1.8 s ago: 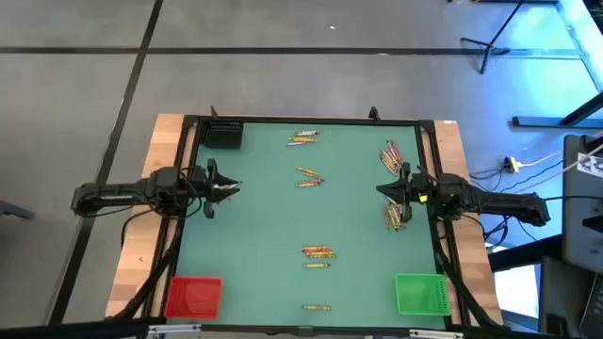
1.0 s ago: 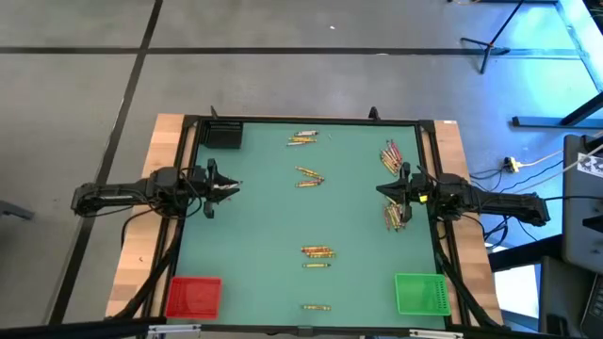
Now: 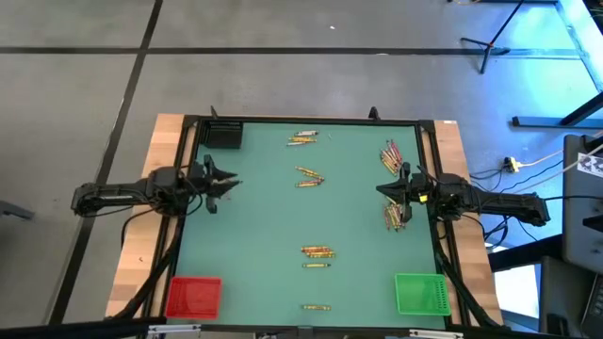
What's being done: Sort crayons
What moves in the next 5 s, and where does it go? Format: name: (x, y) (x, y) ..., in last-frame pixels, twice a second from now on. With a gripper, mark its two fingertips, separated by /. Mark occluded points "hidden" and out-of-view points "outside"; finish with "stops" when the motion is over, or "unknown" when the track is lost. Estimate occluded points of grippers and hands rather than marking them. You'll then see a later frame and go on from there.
robot's left gripper: (238, 174)/(239, 180) (232, 161)/(234, 167) (235, 157)/(237, 163) (246, 160)/(247, 167) (246, 156)/(247, 163) stops
robot's right gripper: (376, 189)/(376, 188) (380, 172)/(380, 172) (390, 154)/(390, 154) (380, 145)/(381, 145) (383, 154)/(387, 150) (383, 168)/(387, 163) (382, 168)/(384, 165) (384, 165)/(387, 162) (385, 167)/(388, 164) (383, 168)/(385, 166) (371, 155)/(372, 155)

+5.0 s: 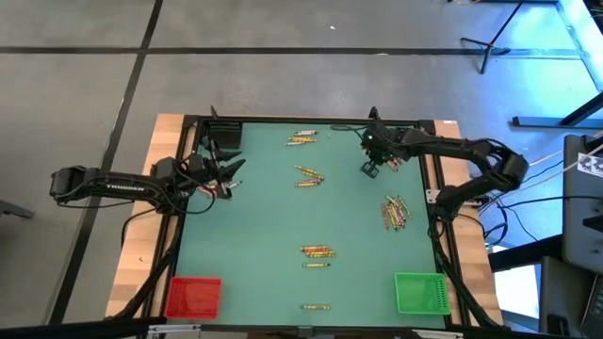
yellow crayon: hidden (334, 140) (323, 154) (312, 168) stops
yellow crayon: (390, 162) (390, 162) (390, 162) (390, 162) (390, 162) (390, 162) (390, 162) (390, 162) (385, 161) (357, 157) (330, 153)
robot's left gripper: (244, 152)/(246, 159) (271, 153)/(273, 160) (282, 153)/(284, 159) stops
robot's right gripper: (371, 155)/(372, 155) (334, 142)/(334, 142) (325, 152)/(326, 149) (362, 156)/(365, 150) (380, 159)/(384, 155) (381, 161)/(385, 157) (381, 165)/(385, 161) (382, 163)/(383, 163) (381, 161)/(381, 161) (362, 147)/(362, 147) (329, 145)/(329, 145)

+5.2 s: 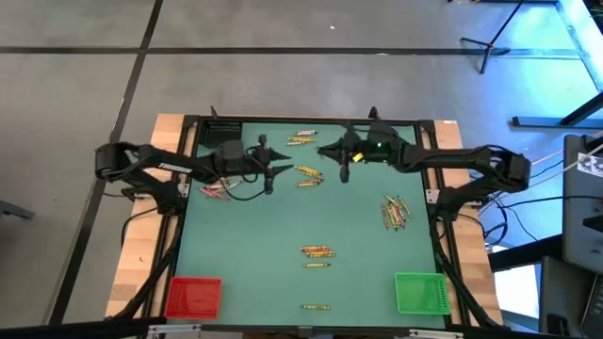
yellow crayon: (319, 152) (304, 168) (300, 172) (292, 175) (260, 186) (246, 195) hidden hidden hidden hidden hidden
robot's left gripper: (294, 160)/(295, 166) (305, 169)/(305, 176) (307, 170)/(307, 177) (305, 172)/(305, 173) (293, 165)/(294, 171) (270, 172)/(271, 177) (234, 193)/(237, 197) (234, 196)/(238, 199) (238, 198)/(240, 200) (251, 198)/(251, 198) (258, 152)/(258, 153)
robot's right gripper: (318, 152)/(318, 151) (305, 168)/(305, 167) (301, 172)/(301, 171) (303, 171)/(303, 170) (339, 163)/(343, 154) (345, 156)/(349, 148) (340, 155)/(344, 147) stops

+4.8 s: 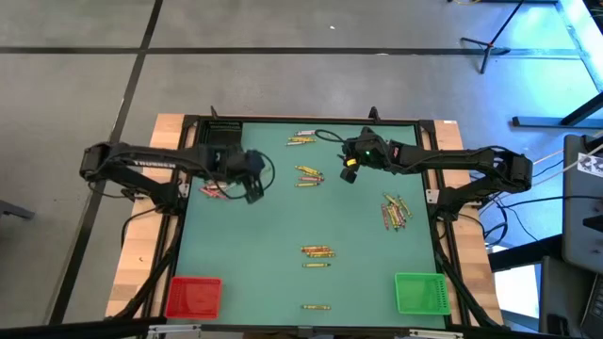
robot's left gripper: (260, 171)/(260, 172) (239, 133)/(239, 133) (223, 126)/(224, 127) (225, 126)/(230, 130) (275, 138)/(276, 143) (286, 151)/(286, 157) stops
robot's right gripper: (338, 155)/(342, 148) (338, 156)/(342, 148) (338, 156)/(342, 148) (338, 156)/(342, 148) (343, 158)/(347, 150) (366, 154)/(371, 147) (380, 158)/(386, 153) (383, 162)/(389, 157) stops

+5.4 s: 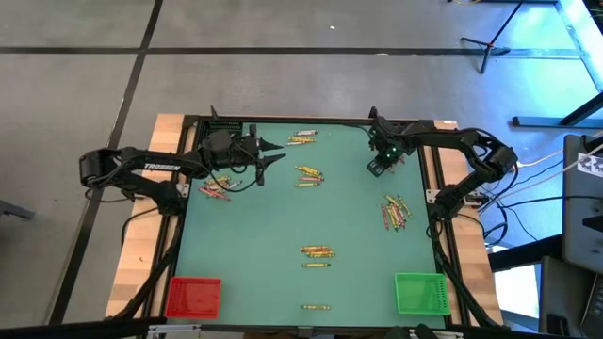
orange crayon: (388, 163) (382, 173) (375, 182) (379, 205) (397, 248) (408, 273) hidden (409, 295) stops
robot's left gripper: (285, 147)/(286, 154) (285, 148)/(286, 154) (285, 148)/(286, 154) (285, 148)/(286, 154) (288, 157)/(288, 163) (289, 161)/(289, 167) (289, 161)/(289, 167) (289, 161)/(289, 168) (289, 169)/(289, 176) stops
robot's right gripper: (382, 164)/(384, 163) (378, 158)/(379, 157) (366, 168)/(367, 168) (377, 208)/(377, 208) (395, 252)/(395, 252) (407, 291)/(407, 290) (408, 293)/(411, 288) (380, 230)/(384, 224) (380, 176)/(384, 172) (381, 152)/(386, 148) (375, 151)/(381, 145)

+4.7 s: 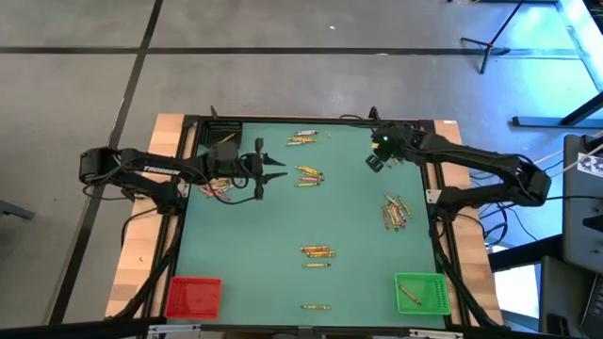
white crayon: (384, 159) (384, 159) (384, 159) hidden hidden hidden hidden (285, 205) hidden hidden hidden
robot's left gripper: (288, 166)/(288, 173) (288, 174)/(288, 181) (288, 182)/(288, 189) (288, 182)/(287, 189) (289, 181)/(288, 188) (289, 178)/(289, 189) (291, 186)/(291, 197) (293, 190)/(293, 200) (273, 216)/(272, 226) (271, 224)/(270, 232) (271, 228)/(271, 229)
robot's right gripper: (375, 147)/(380, 142) (379, 154)/(386, 148) (381, 162)/(387, 158) (381, 165)/(384, 162) (380, 161)/(380, 160) (339, 169)/(339, 169) (303, 186)/(303, 186) (297, 193)/(297, 192) (300, 204)/(301, 195) stops

